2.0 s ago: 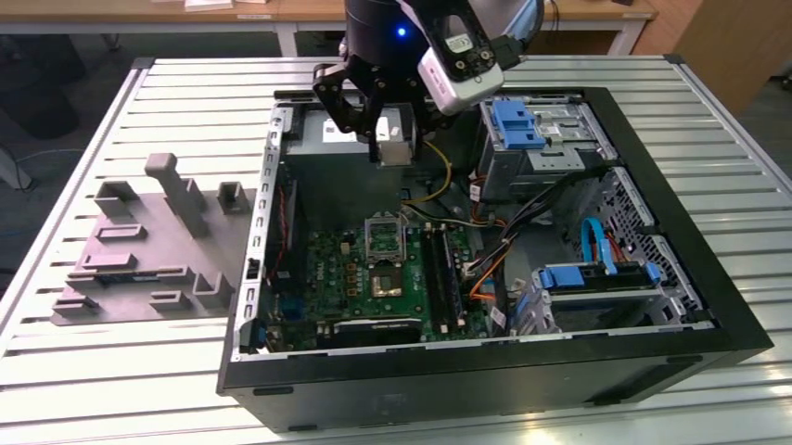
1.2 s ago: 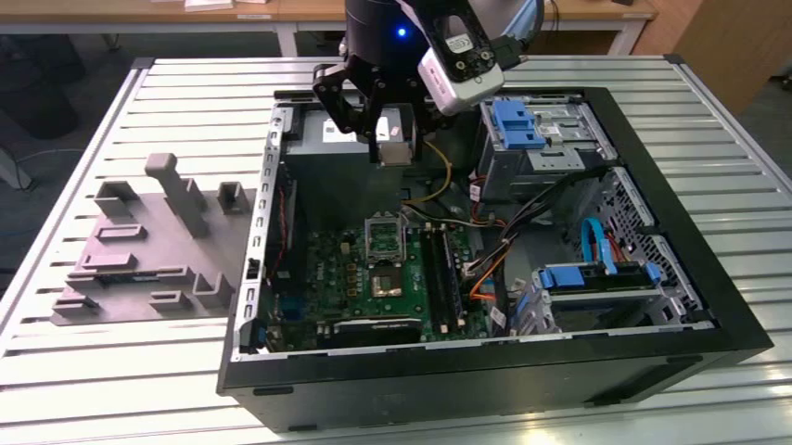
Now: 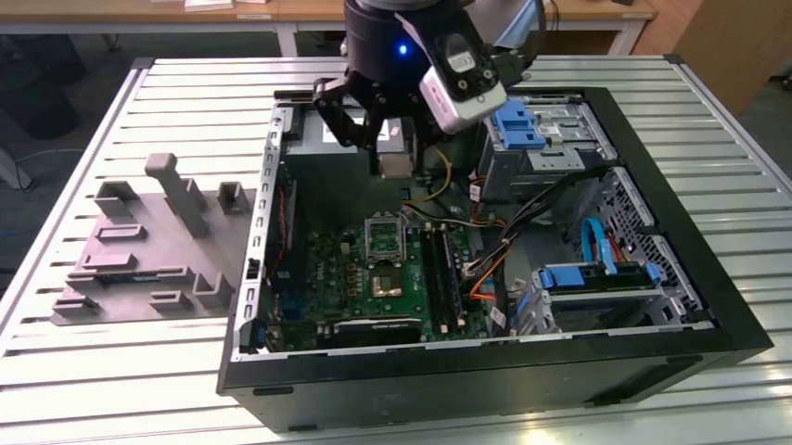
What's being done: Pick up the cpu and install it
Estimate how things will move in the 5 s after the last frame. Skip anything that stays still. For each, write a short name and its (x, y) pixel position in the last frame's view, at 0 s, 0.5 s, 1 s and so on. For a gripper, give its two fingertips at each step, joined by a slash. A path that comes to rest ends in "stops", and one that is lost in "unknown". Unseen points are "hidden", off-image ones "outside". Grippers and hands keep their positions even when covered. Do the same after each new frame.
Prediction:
silver square CPU chip: (396, 167) (396, 176) (396, 184) (396, 190) (395, 196) (395, 201) (395, 202) (395, 203) (395, 204) (395, 207) (395, 213)
gripper: (416, 170)/(380, 173) (417, 182)/(380, 185) (416, 189)/(381, 191) (416, 194)/(381, 196) (416, 200)/(381, 202) (415, 205)/(381, 207) (415, 207)/(381, 209) (415, 207)/(381, 209) (415, 207)/(381, 210) (415, 211)/(381, 214) (414, 216)/(381, 219)

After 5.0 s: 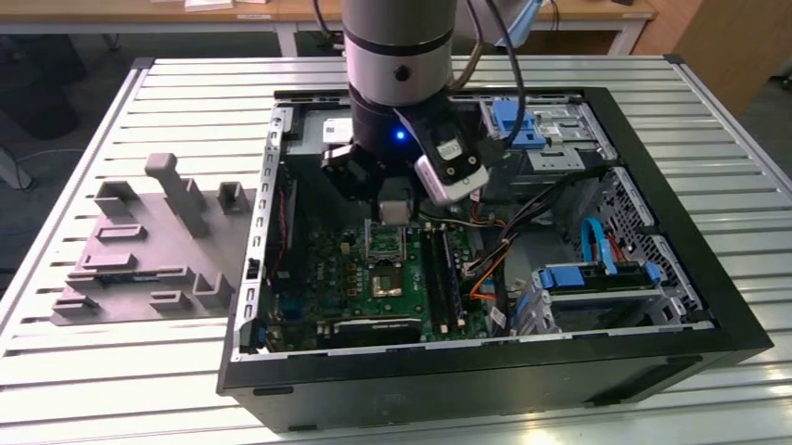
silver square CPU chip: (395, 213) (395, 218) (394, 222) (395, 226) (395, 230) (395, 230) (395, 230) (395, 232) (394, 238) (394, 243) (394, 249)
gripper: (414, 216)/(381, 219) (414, 221)/(381, 223) (414, 225)/(381, 228) (414, 230)/(382, 232) (414, 233)/(382, 236) (414, 234)/(382, 236) (414, 234)/(382, 236) (414, 235)/(382, 239) (414, 240)/(382, 244) (413, 244)/(382, 247) (413, 249)/(382, 253)

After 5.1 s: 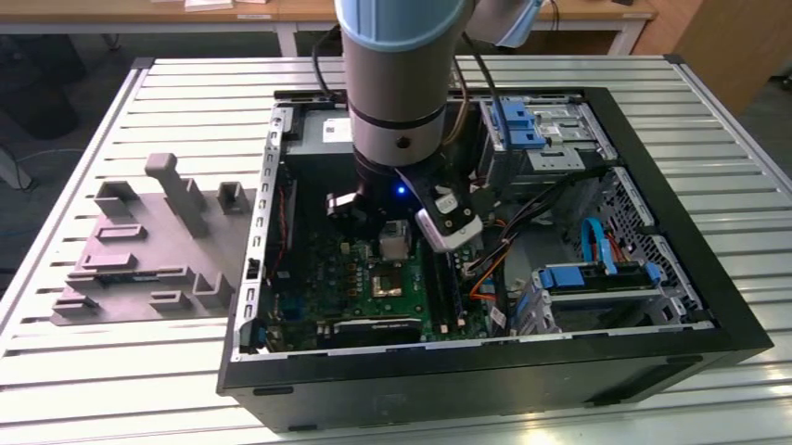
silver square CPU chip: (394, 250) (392, 254) (390, 260) (389, 263) (389, 266) (388, 269) (387, 272) stops
gripper: (413, 251)/(382, 254) (411, 257)/(381, 260) (411, 262)/(380, 265) (408, 267)/(379, 270) (408, 269)/(378, 272) (408, 272)/(378, 275) (407, 275)/(378, 278) stops

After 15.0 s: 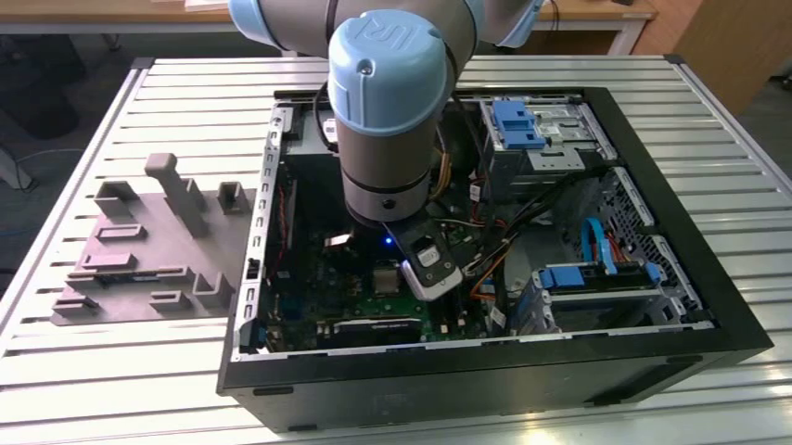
gripper: (407, 284)/(374, 286) (407, 282)/(374, 285) (405, 280)/(375, 282) (396, 280)/(385, 281) (391, 280)/(390, 280) (391, 280)/(390, 280) (391, 279)/(390, 279) (391, 279)/(390, 279) (391, 277)/(390, 277) (391, 272)/(390, 272) (391, 265)/(390, 265)

